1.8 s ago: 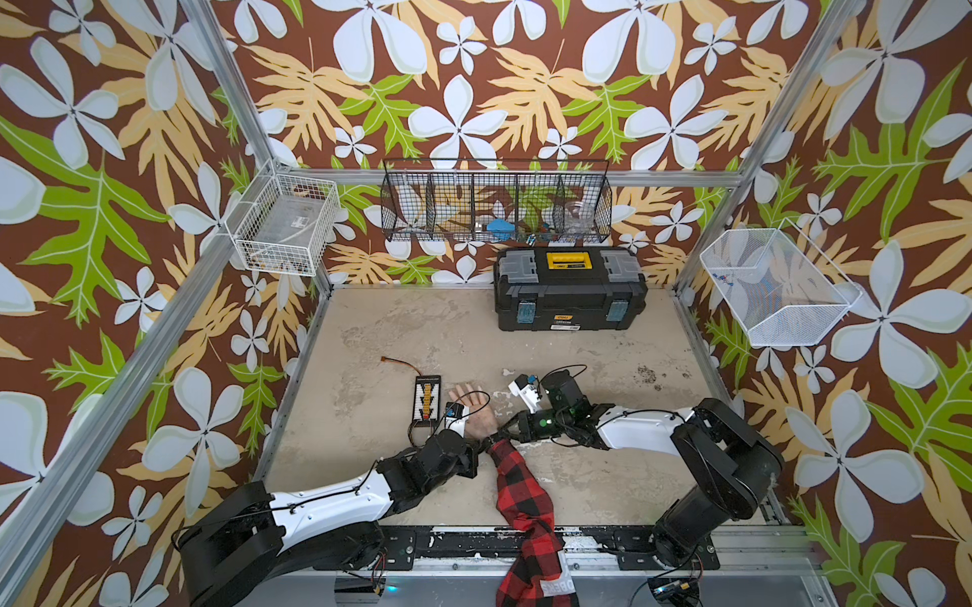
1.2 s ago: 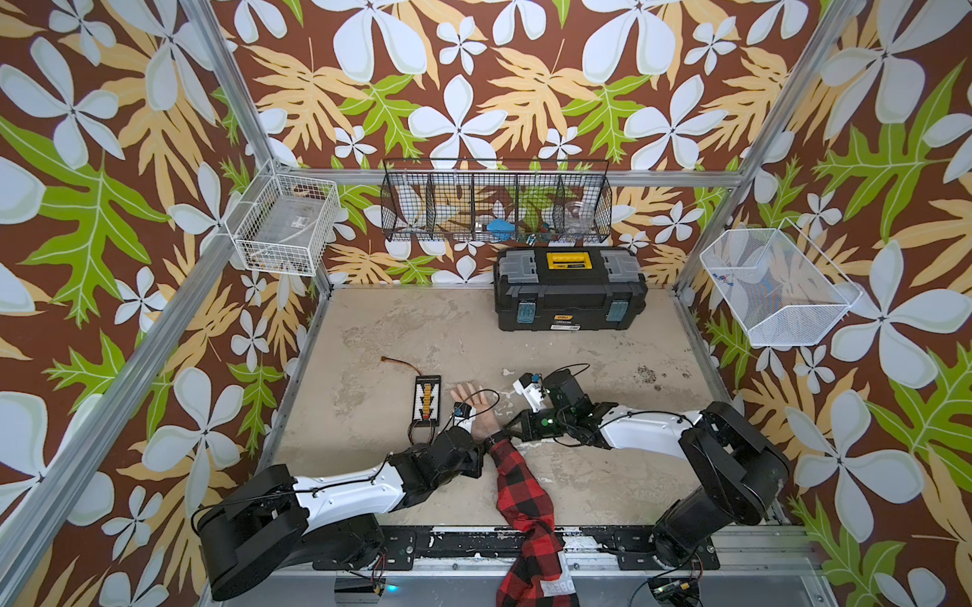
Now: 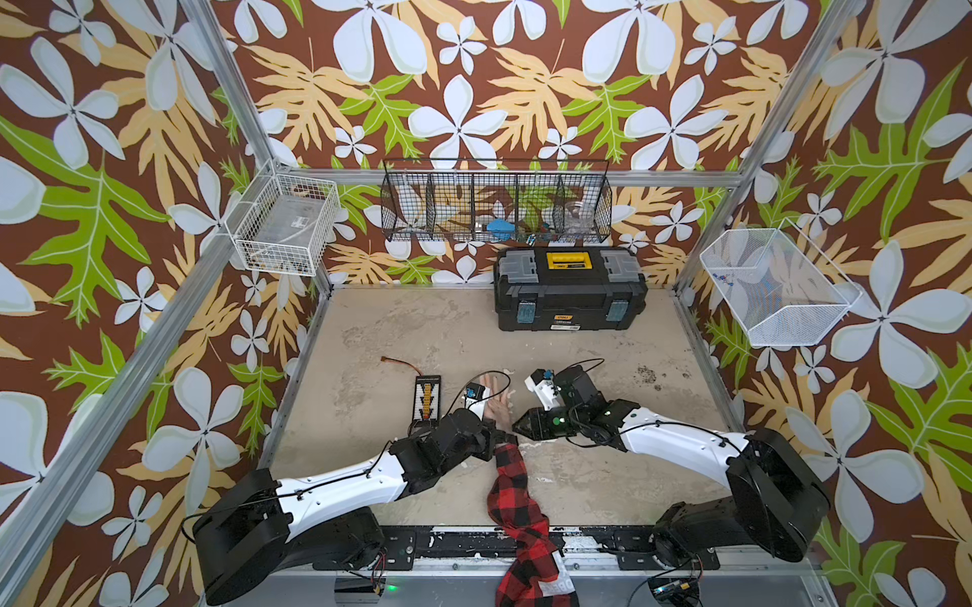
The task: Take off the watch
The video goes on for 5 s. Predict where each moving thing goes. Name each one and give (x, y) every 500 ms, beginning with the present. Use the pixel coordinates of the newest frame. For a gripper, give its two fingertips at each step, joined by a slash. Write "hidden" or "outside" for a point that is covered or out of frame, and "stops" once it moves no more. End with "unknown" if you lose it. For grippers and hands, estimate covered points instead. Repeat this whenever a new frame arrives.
robot's left gripper: (493, 424)/(494, 424) (480, 436)/(481, 436) stops
robot's right gripper: (513, 428)/(520, 428) (495, 434)/(509, 431) (490, 439)/(509, 433) (487, 440)/(506, 432) (493, 437)/(506, 432) (488, 435)/(507, 426) (489, 445)/(506, 436) (489, 443)/(504, 435) (493, 446)/(509, 438) (493, 446)/(506, 439) (499, 441)/(509, 436)

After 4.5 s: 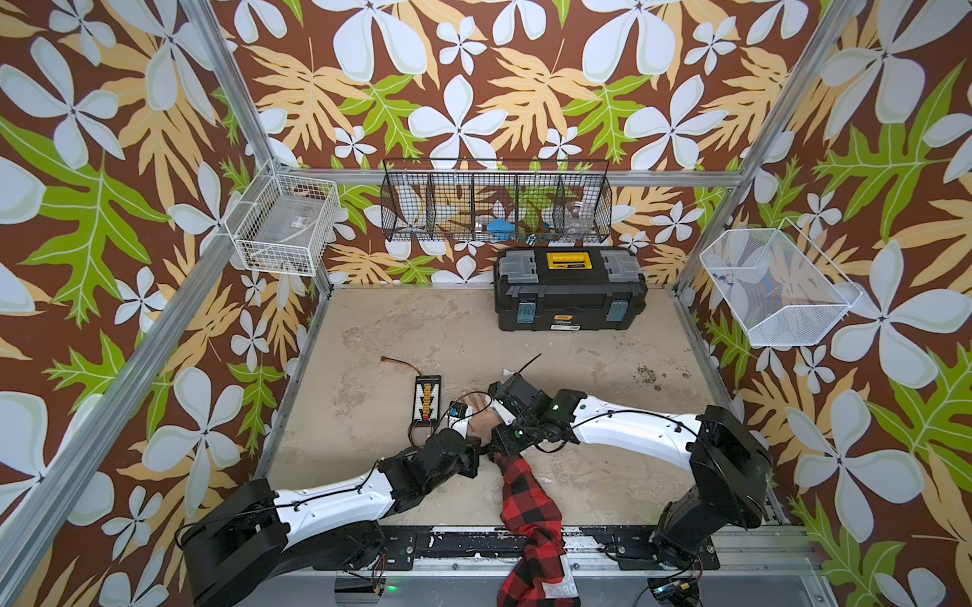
black wristwatch: (492, 443) (494, 445) (495, 445) (498, 443) (498, 445) (498, 445) (512, 437) (513, 439) (513, 439) (514, 438) (516, 429)
robot's left gripper: (479, 442)/(480, 442) (479, 442)/(480, 442) (479, 442)/(480, 442) (485, 416)/(500, 421) (464, 416)/(483, 418) (469, 441)/(483, 443) (486, 428)/(499, 430) (492, 425)/(501, 428) (490, 448)/(505, 454) (493, 444)/(507, 449) (493, 429)/(505, 433)
robot's right gripper: (493, 447)/(506, 439) (498, 441)/(508, 436) (504, 440)/(513, 435) (514, 426)/(524, 422) (492, 431)/(511, 420) (496, 433)/(499, 432) (517, 428)/(517, 428) stops

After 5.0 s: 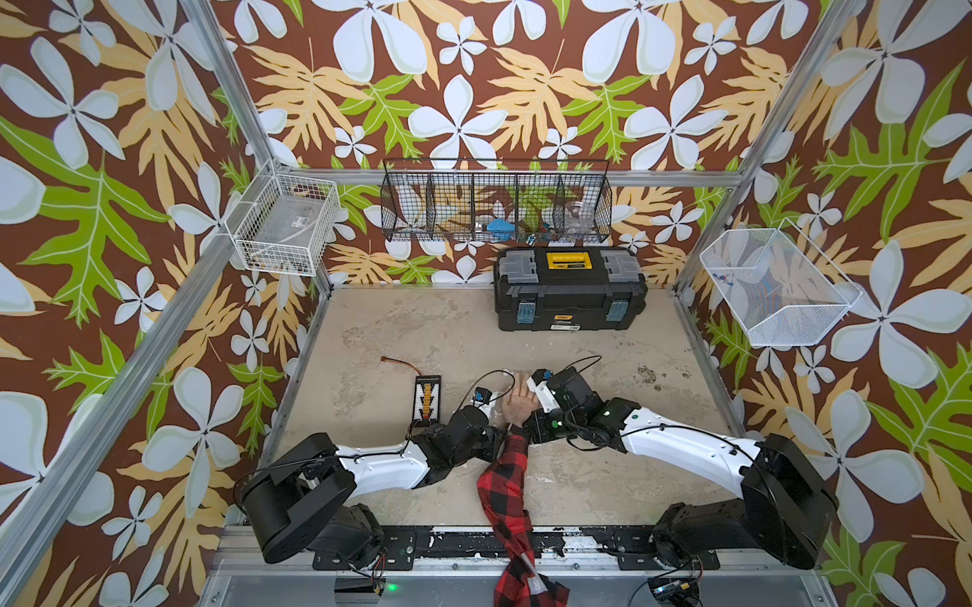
robot's right gripper: (523, 428)/(524, 428) (523, 428)/(524, 428) (525, 428)/(526, 428) (527, 428)/(528, 428) (527, 429)/(528, 429) (527, 429)/(528, 429) (527, 429)/(527, 429) (527, 427)/(528, 427) (528, 428)/(528, 428) (528, 430)/(531, 430) (524, 418)/(538, 414)

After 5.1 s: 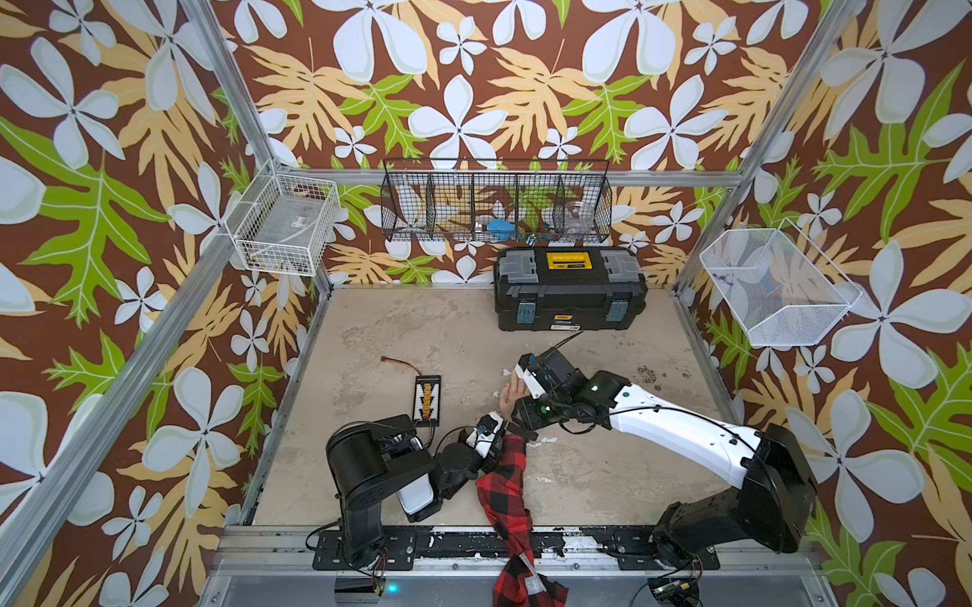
robot's right gripper: (514, 417)/(531, 412) (509, 426)/(519, 414) (499, 433)/(506, 418) (499, 439)/(504, 424) (499, 436)/(503, 423) (496, 435)/(499, 426) (502, 429)/(504, 422) (506, 425)/(509, 417) stops

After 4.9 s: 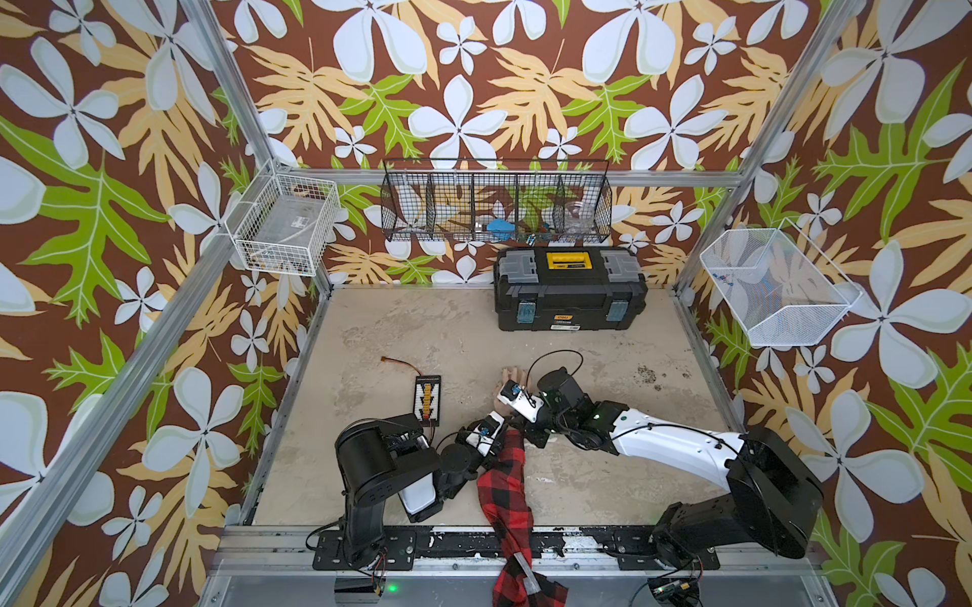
black wristwatch: (509, 420) (510, 420) (508, 420) (503, 420) (492, 417) (485, 415) (477, 411) (476, 410) (475, 410) (474, 412) (479, 423)
robot's left gripper: (494, 416)/(506, 426) (504, 416)/(508, 420) (505, 420)/(506, 421) (502, 419)/(503, 420) (482, 413)/(482, 414) (483, 413)/(483, 414) (483, 412)/(484, 412) (482, 410)/(483, 411) (481, 411)/(481, 412) (479, 411)/(480, 412) (476, 399)/(477, 399)
robot's right gripper: (509, 423)/(513, 416) (507, 425)/(511, 418) (513, 425)/(516, 418) (518, 424)/(522, 417) (529, 420)/(536, 411) (501, 433)/(518, 420) (477, 441)/(499, 430) (476, 445)/(499, 436) (472, 453)/(495, 445) (477, 450)/(490, 445) (502, 438)/(516, 435)

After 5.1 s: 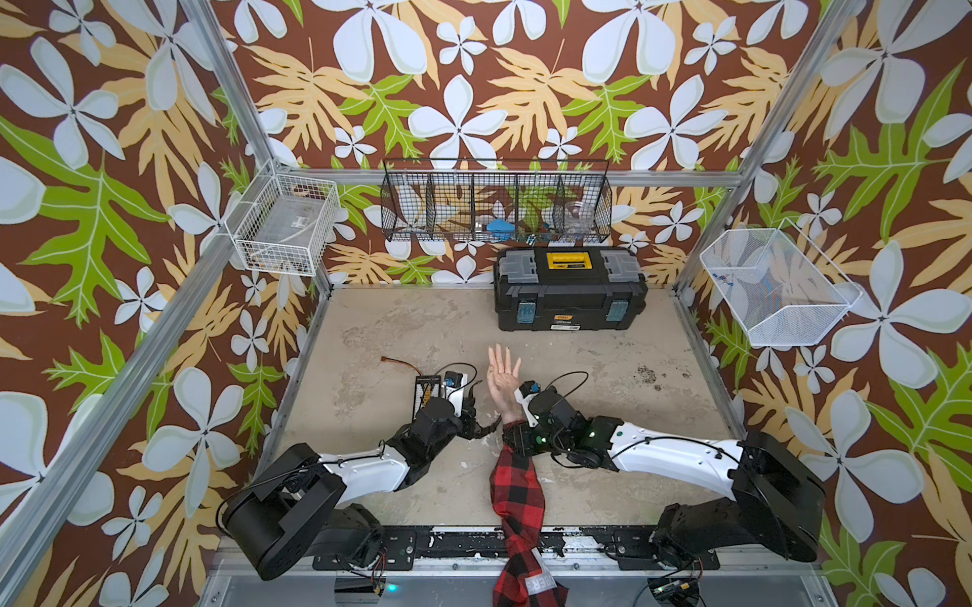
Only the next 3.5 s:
black wristwatch: (480, 425) (475, 411) (475, 404) stops
robot's left gripper: (473, 400)/(474, 400) (468, 401)/(468, 401) (456, 396)/(465, 397) (439, 375)/(461, 377) (386, 375)/(424, 373) (352, 378)/(390, 368) (356, 377)/(394, 368) (362, 374)/(400, 368)
robot's right gripper: (504, 437)/(517, 434) (519, 437)/(532, 435) (517, 437)/(532, 435) (520, 406)/(544, 403) (591, 364)/(627, 367) (624, 372)/(663, 377) (621, 370)/(659, 373) (619, 369)/(657, 371)

